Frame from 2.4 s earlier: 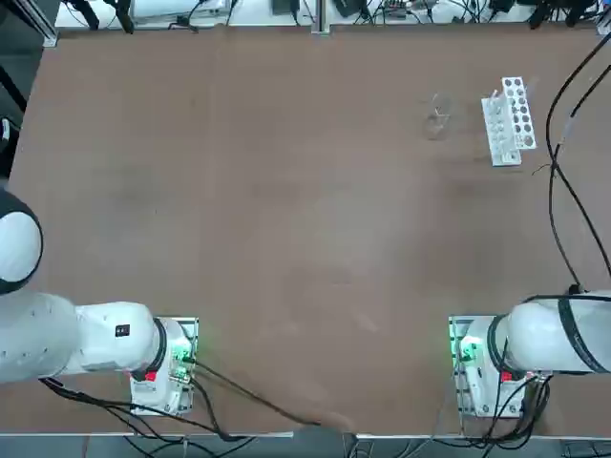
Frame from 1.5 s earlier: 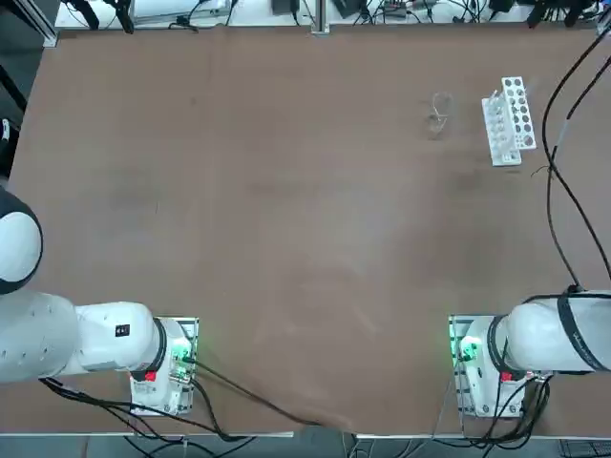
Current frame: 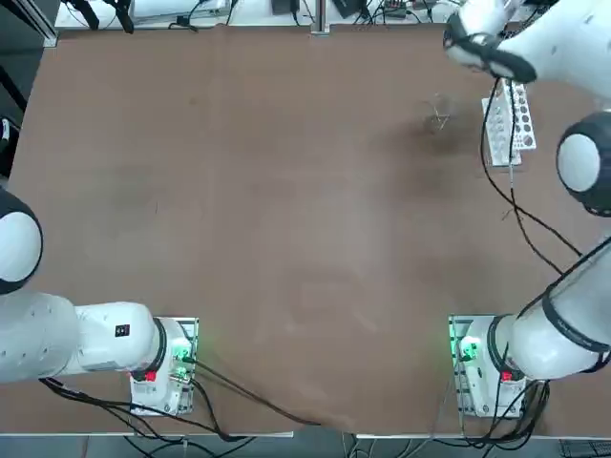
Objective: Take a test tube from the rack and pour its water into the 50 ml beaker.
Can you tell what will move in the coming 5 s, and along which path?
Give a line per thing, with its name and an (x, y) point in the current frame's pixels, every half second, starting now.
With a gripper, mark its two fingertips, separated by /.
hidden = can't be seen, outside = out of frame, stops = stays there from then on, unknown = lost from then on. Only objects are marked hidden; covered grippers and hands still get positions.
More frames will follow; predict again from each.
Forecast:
right gripper: (500, 46)/(535, 48) (503, 55)/(536, 58) (505, 64)/(538, 69) (509, 73)/(541, 79) (512, 79)/(543, 84) (515, 82)/(544, 88) (515, 83)/(544, 89) (518, 84)/(541, 89) (523, 85)/(534, 89) stops

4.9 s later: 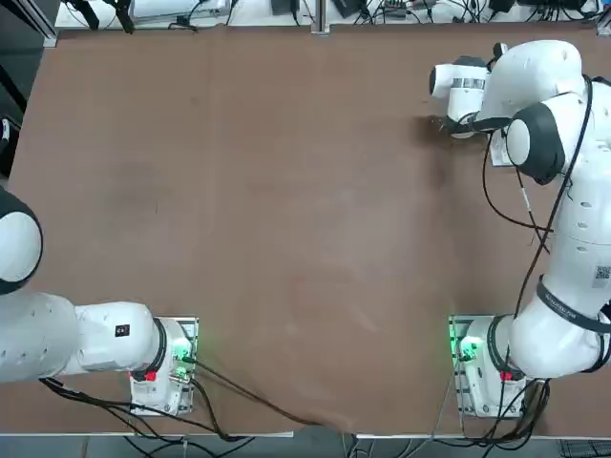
clear glass test tube: hidden hidden hidden hidden hidden (482, 56) (471, 66) (446, 83) (432, 94) (427, 102) (423, 106)
right gripper: (524, 85)/(532, 89) (525, 79)/(532, 83) (527, 68)/(535, 72) (528, 44)/(536, 48) (513, 42)/(520, 47) (497, 41)/(504, 46) (478, 50)/(484, 56) (459, 68)/(465, 77) (445, 81)/(452, 91) (439, 91)/(446, 100) (434, 96)/(441, 107)

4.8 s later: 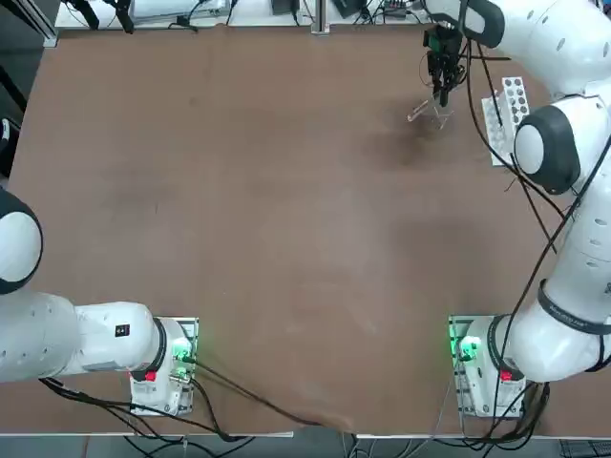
right gripper: (437, 96)/(444, 106) (432, 96)/(438, 108) (432, 94)/(437, 105) (430, 97)/(435, 109) (429, 98)/(433, 111) (428, 99)/(433, 111) (428, 101)/(432, 114) (429, 100)/(433, 114) (430, 100)/(434, 114) (434, 98)/(438, 111) (444, 90)/(448, 102)

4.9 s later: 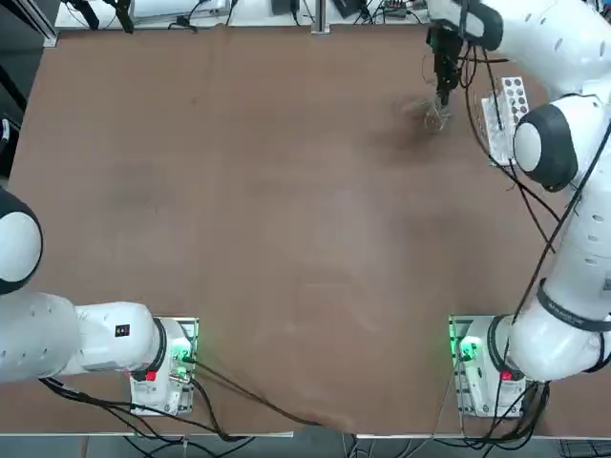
clear glass test tube: (427, 103) (438, 98) (471, 82) (488, 74) hidden hidden hidden hidden hidden hidden hidden
right gripper: (440, 93)/(445, 105) (454, 83)/(459, 93) (481, 67)/(487, 74) (504, 57)/(511, 63) (523, 53)/(531, 58) (529, 58)/(537, 62) (535, 62)/(542, 67) (537, 67)/(545, 72) stops

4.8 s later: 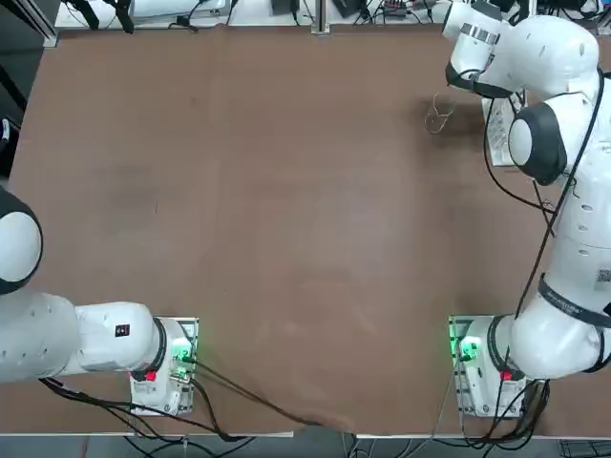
right gripper: (537, 70)/(545, 74) (536, 71)/(544, 76) (535, 73)/(543, 78) (534, 74)/(541, 79) (531, 77)/(538, 82) (530, 79)/(537, 84) (528, 81)/(536, 86) (526, 83)/(534, 88) (522, 84)/(536, 89) (515, 83)/(541, 91) (511, 75)/(542, 83)

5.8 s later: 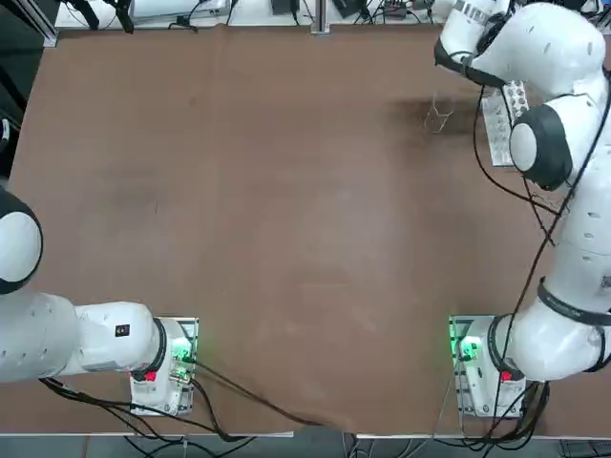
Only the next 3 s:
right gripper: (505, 52)/(537, 59) (496, 36)/(531, 40) (491, 31)/(525, 32) (497, 22)/(533, 23) (504, 22)/(540, 22) (509, 31)/(546, 29) (514, 38)/(550, 34)

